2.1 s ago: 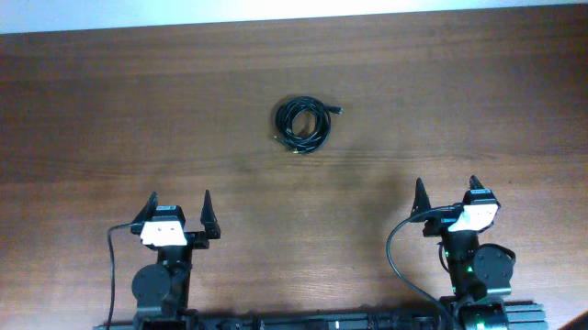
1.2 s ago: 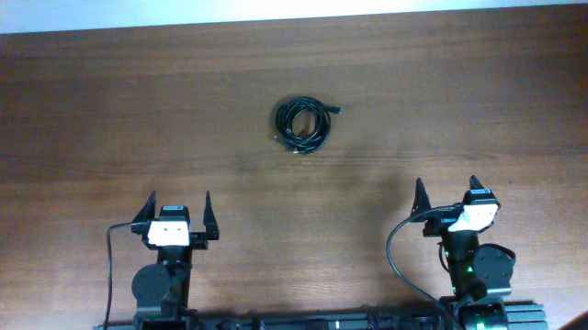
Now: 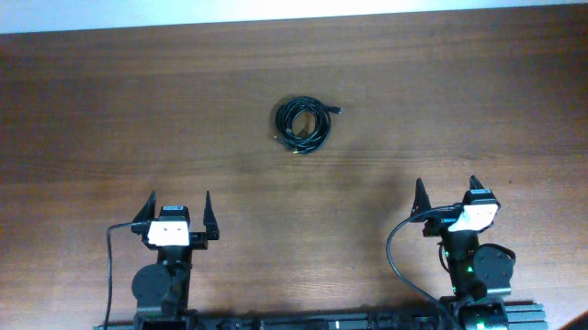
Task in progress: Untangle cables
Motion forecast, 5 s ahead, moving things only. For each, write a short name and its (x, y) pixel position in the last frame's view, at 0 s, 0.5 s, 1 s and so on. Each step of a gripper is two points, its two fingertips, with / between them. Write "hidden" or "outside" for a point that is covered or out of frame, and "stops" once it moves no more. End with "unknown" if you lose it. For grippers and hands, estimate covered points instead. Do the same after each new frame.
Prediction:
thick black cable: (304, 124) (304, 124) (304, 124) (304, 124) (304, 124) (304, 124) (304, 124) (304, 124) (298, 117) (291, 94) (283, 120)
thin black cable: (302, 126) (302, 126) (302, 126) (302, 126) (302, 126) (302, 126) (302, 126) (302, 126) (297, 120) (293, 100) (286, 127)
thin black cable: (302, 126) (302, 126) (302, 126) (302, 126) (302, 126) (302, 126) (302, 126) (302, 126) (298, 121) (294, 102) (286, 129)
robot's left gripper: (155, 194)/(205, 194) (155, 194)/(205, 194) (159, 185)/(211, 190) (185, 107)/(236, 139) (197, 114)/(238, 123) (206, 125)/(245, 122) (233, 137)/(269, 132) (227, 139)/(265, 135) (231, 139)/(267, 135) (261, 121)/(271, 109) (260, 111)/(261, 110)
robot's right gripper: (420, 180)/(468, 178) (420, 180)/(468, 178) (420, 180)/(468, 178) (419, 180)/(468, 178) (392, 191)/(427, 178) (433, 154)/(487, 135) (330, 122)/(365, 127) (304, 119)/(323, 120) (314, 112)/(314, 112) (321, 74)/(321, 74) (279, 97)/(279, 97)

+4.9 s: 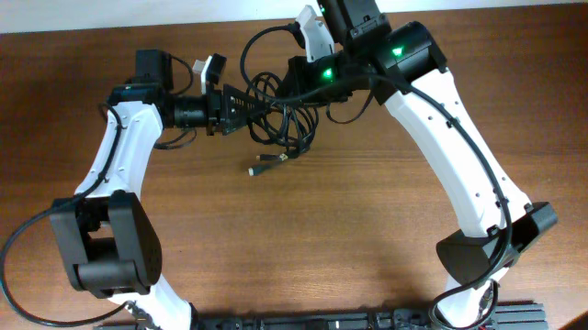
thick black cable: (280, 115) (282, 132) (273, 133) (272, 120) (288, 117) (328, 93) (338, 80) (327, 82) (322, 85) (308, 96) (268, 90)
thin black cable: (284, 122) (282, 142) (271, 149) (265, 140) (271, 134) (305, 113) (317, 112) stops
thin black cable: (285, 125) (283, 145) (271, 157) (262, 153) (263, 153) (284, 159) (294, 166) stops
robot's left gripper: (259, 114)/(263, 106) (257, 117)/(257, 117) (269, 81)/(269, 81) (253, 85)/(253, 85) (263, 84)/(264, 83) (202, 114)/(242, 96) (251, 70)/(272, 73) (289, 64)/(286, 103) (325, 81)/(316, 121) (313, 83)/(313, 83) outside
robot's right gripper: (279, 96)/(279, 96) (340, 84)/(340, 84) (321, 102)/(357, 102) (304, 93)/(339, 97) (306, 115)/(306, 115) outside outside outside outside (389, 1)/(394, 3) (437, 42)/(451, 47)

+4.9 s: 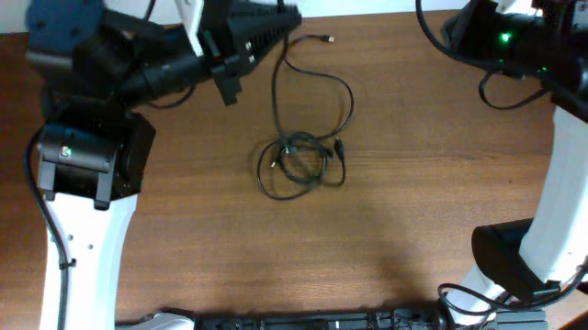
thick black cable: (296, 105) (156, 27) (124, 90) (117, 90) (108, 89) (99, 89) (94, 89) (93, 85) (99, 76) stops
robot's left gripper: (294, 24)/(294, 24) outside (37, 61)/(75, 37) (146, 118)/(180, 101) (150, 107)/(150, 107) (70, 58)/(79, 52) (119, 106)/(135, 95) (129, 103)/(130, 103) (99, 76)/(124, 45) (291, 67)/(329, 67) (335, 102)/(369, 112)
robot's right gripper: (443, 32)/(457, 37) (423, 73)/(436, 77) (399, 78)/(413, 81) (394, 83)/(407, 85) (394, 83)/(407, 85) (390, 98)/(403, 101) (385, 96)/(398, 99) (384, 95)/(398, 98) (374, 87)/(411, 94) (484, 73)/(535, 98) (500, 74)/(550, 102)

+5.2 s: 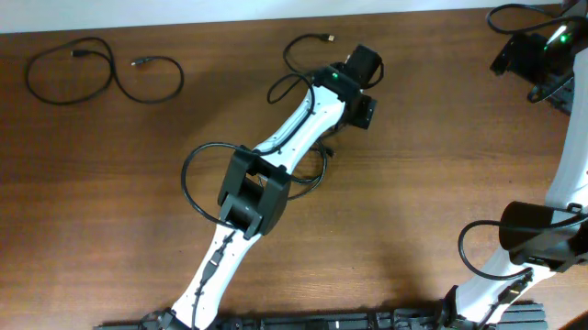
thin black cable: (317, 112) (321, 94) (311, 70) (283, 73) (259, 54) (253, 59) (270, 91) (230, 92) (200, 94) (189, 98) (182, 89)
thin black cable: (294, 166) (304, 157) (314, 147) (297, 153) (287, 145) (288, 155) (292, 183) (290, 186) (289, 186) (289, 187) (277, 169)
robot's left gripper: (335, 107)/(364, 115) (357, 100)/(357, 100) outside outside outside outside (297, 19)/(297, 19) (218, 9)/(218, 9) (140, 13)/(140, 13) (144, 16)/(144, 16) (144, 16)/(144, 16)
robot's right gripper: (500, 74)/(550, 102) (500, 74)/(550, 102) (500, 74)/(550, 102) (500, 74)/(550, 102) (500, 74)/(550, 102) (500, 74)/(550, 102) (500, 74)/(550, 102) (418, 75)/(457, 88) (281, 164)/(301, 130) (259, 167)/(272, 135) (264, 101)/(264, 101)

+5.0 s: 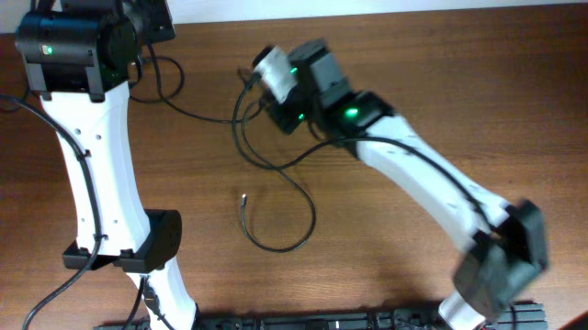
thin black cable: (182, 88) (120, 124) (82, 151) (96, 180) (126, 199) (129, 203) (132, 197) (132, 172) (118, 170) (104, 168) (99, 168)
thin black cable: (276, 168) (294, 170) (305, 188) stops
robot's left gripper: (144, 16)/(144, 16) (128, 24)/(128, 24) (10, 91)/(10, 91) (48, 132)/(48, 132) (90, 147)/(114, 126) (101, 194)/(128, 166) (124, 187)/(124, 187) (115, 166)/(115, 166) (103, 187)/(99, 164) (46, 210)/(50, 168) (10, 268)/(6, 228)
robot's right gripper: (267, 91)/(268, 90) (316, 98)/(323, 95) (302, 114)/(342, 95) stops

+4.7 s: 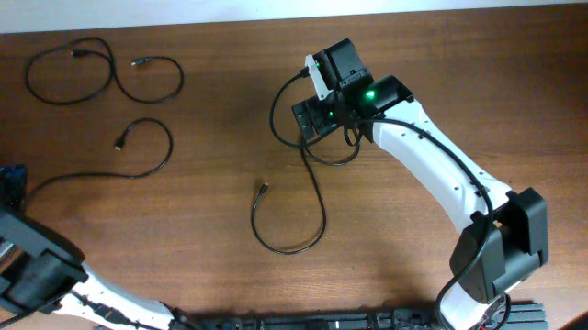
thin black cable: (99, 167) (98, 168) (97, 170) (103, 175) (118, 185) (129, 182) (127, 183) (124, 189) stops
robot's left gripper: (19, 235)/(20, 193) (10, 271)/(4, 232) (12, 259)/(9, 228) (14, 253)/(13, 233) (18, 233)/(18, 233) (39, 203)/(39, 203) (24, 202)/(24, 202) (50, 177)/(67, 141) (196, 137)/(228, 147) (196, 149)/(221, 167) (205, 154)/(205, 154)
robot's right gripper: (301, 118)/(341, 99) (301, 119)/(341, 99) (301, 119)/(341, 99) (301, 119)/(341, 99) (301, 119)/(341, 100) (300, 117)/(340, 97) (299, 115)/(339, 96) (280, 118)/(316, 98) (332, 98)/(375, 91) stops

